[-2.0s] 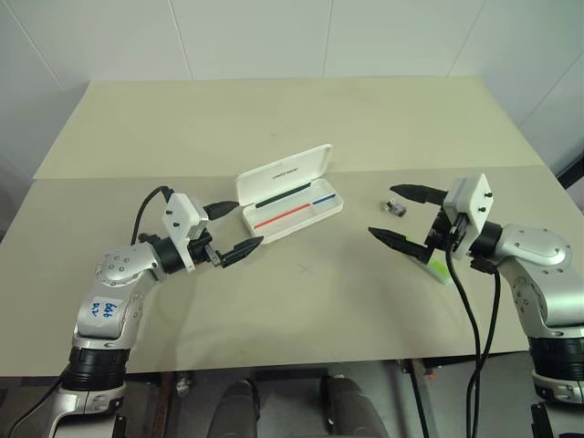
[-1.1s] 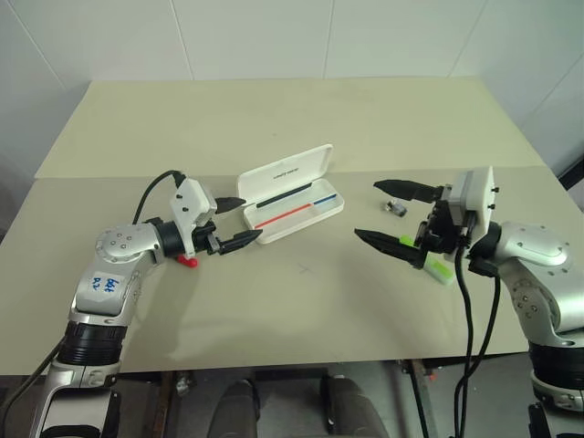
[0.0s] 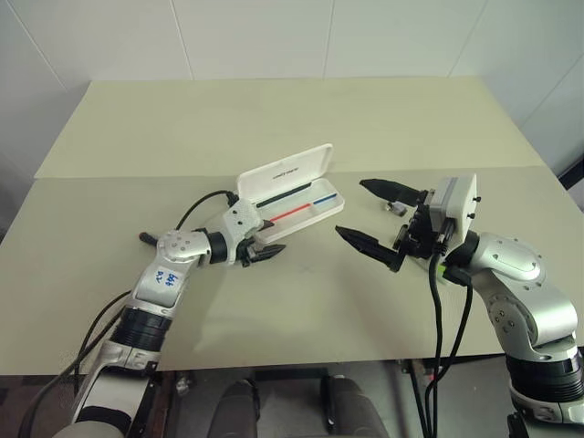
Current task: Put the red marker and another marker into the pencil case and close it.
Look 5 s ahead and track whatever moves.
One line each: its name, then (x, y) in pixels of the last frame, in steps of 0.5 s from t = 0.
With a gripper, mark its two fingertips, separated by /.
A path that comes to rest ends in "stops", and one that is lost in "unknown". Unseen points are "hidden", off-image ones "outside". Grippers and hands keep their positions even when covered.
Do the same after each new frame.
white pencil case: (290, 193) (285, 187) (292, 201) (311, 225) (310, 248) stops
left gripper: (275, 224)/(286, 245) (276, 229)/(280, 235) (276, 241)/(278, 246) (287, 264)/(289, 269) (281, 283)/(283, 289) (281, 280)/(282, 300) (280, 280)/(280, 318) (263, 271)/(262, 320) (219, 276)/(229, 314) (164, 274)/(194, 286) (124, 258)/(172, 249)
right gripper: (359, 183)/(335, 227) (360, 178)/(335, 222) (361, 177)/(337, 222) (392, 218)/(374, 261) (392, 217)/(374, 260) (391, 213)/(371, 255) (386, 211)/(367, 253) (388, 203)/(369, 246) (385, 188)/(367, 235) (369, 189)/(354, 237) (353, 190)/(342, 240)

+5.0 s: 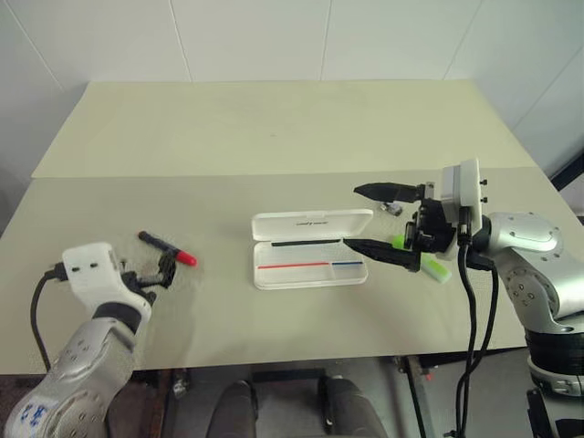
black marker with red cap: (168, 249) (165, 253) (162, 257) (160, 261) (173, 277) (206, 306) (239, 316) (276, 279) (287, 259) (294, 259) (294, 260)
left gripper: (124, 258)/(172, 249) (130, 256)/(170, 244) (136, 254)/(168, 238) (144, 251)/(164, 241) (171, 257)/(181, 256) (224, 286)/(229, 295) (266, 307)/(266, 321) (300, 273)/(299, 286) (310, 252)/(309, 265) (317, 250)/(317, 263) (318, 248)/(316, 269)
right gripper: (353, 190)/(342, 240) (351, 189)/(340, 239) (349, 188)/(337, 238) (347, 185)/(335, 235) (351, 183)/(337, 232) (365, 191)/(351, 239) (381, 209)/(367, 260) (392, 222)/(376, 274) (392, 215)/(372, 266) (389, 216)/(368, 266) (387, 216)/(366, 266)

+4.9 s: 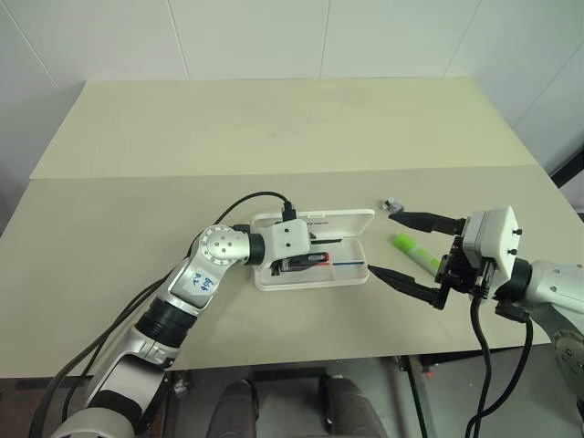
green highlighter: (422, 257) (422, 257) (422, 257) (422, 257) (422, 257) (421, 257) (415, 250) (359, 261) (314, 268) (291, 273) (287, 275)
left gripper: (317, 248)/(313, 266) (326, 247)/(328, 277) (333, 244)/(335, 295) (303, 234)/(307, 288) (293, 230)/(298, 283) (289, 226)/(295, 278) (266, 232)/(273, 282) (248, 239)/(254, 289) stops
right gripper: (388, 216)/(367, 266) (384, 215)/(363, 266) (410, 232)/(389, 267) (424, 231)/(406, 264) (424, 239)/(409, 264) (422, 248)/(411, 264) (414, 242)/(407, 257) (360, 250)/(356, 271) (309, 256)/(310, 278) (283, 262)/(287, 283) (280, 262)/(287, 288)

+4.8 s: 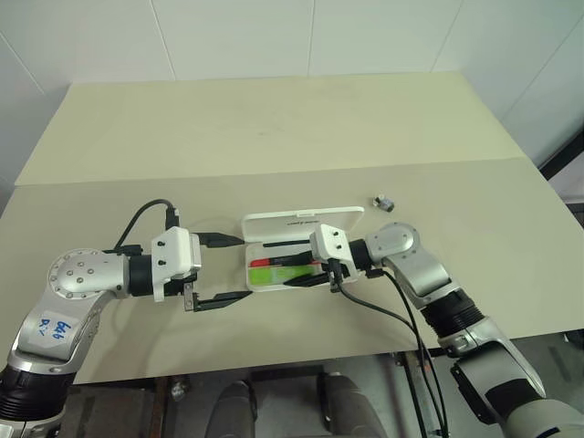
small grey eraser: (384, 203) (384, 203) (384, 203) (382, 203) (380, 202) (380, 202) (380, 202) (380, 202) (398, 214) (417, 227) (411, 237)
left gripper: (245, 242)/(253, 292) (247, 241)/(255, 292) (249, 241)/(256, 291) (257, 219)/(268, 270) (266, 179)/(283, 229) (272, 171)/(289, 215) (281, 174)/(297, 217) (283, 177)/(299, 220) (283, 183)/(298, 226) (283, 188)/(296, 233) (278, 204)/(287, 249)
right gripper: (276, 261)/(283, 283) (285, 262)/(292, 295) (293, 264)/(301, 308) (339, 248)/(340, 294) (403, 206)/(388, 241) (400, 185)/(377, 211) (390, 189)/(366, 210) (391, 183)/(367, 201) (405, 201)/(388, 214) (419, 219)/(408, 228) (411, 232)/(404, 241)

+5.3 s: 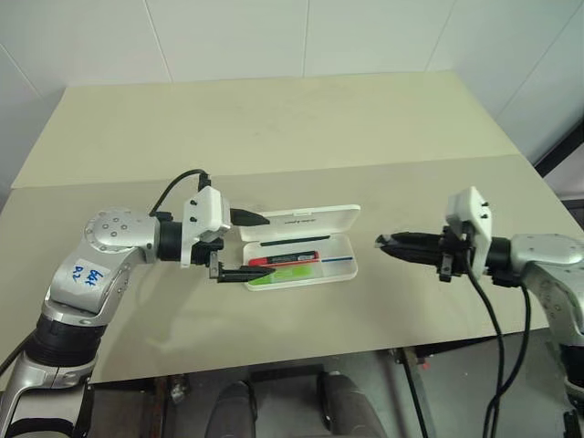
white pencil case: (298, 248) (298, 248) (298, 248) (298, 248) (298, 248) (298, 248) (298, 248) (298, 248) (298, 257) (300, 261) (301, 262)
small grey eraser: (386, 242) (339, 258) (338, 266) (339, 269) (339, 269) (339, 269) (339, 269) (339, 269) (339, 269) (339, 269) hidden
left gripper: (270, 223)/(276, 269) (261, 231)/(266, 276) (262, 232)/(269, 279) (262, 231)/(269, 278) (253, 230)/(258, 279) (238, 223)/(248, 270) (229, 215)/(234, 238) (220, 202)/(221, 204) (266, 220)/(266, 224) (276, 262)/(276, 266) (287, 264)/(287, 268)
right gripper: (388, 235)/(380, 247) (339, 251)/(336, 264) (336, 257)/(334, 270) (332, 247)/(333, 267) (365, 224)/(365, 272) (366, 221)/(360, 268) (363, 219)/(355, 268) (359, 217)/(350, 269) (359, 222)/(349, 272) (362, 215)/(349, 264) (362, 209)/(347, 256)

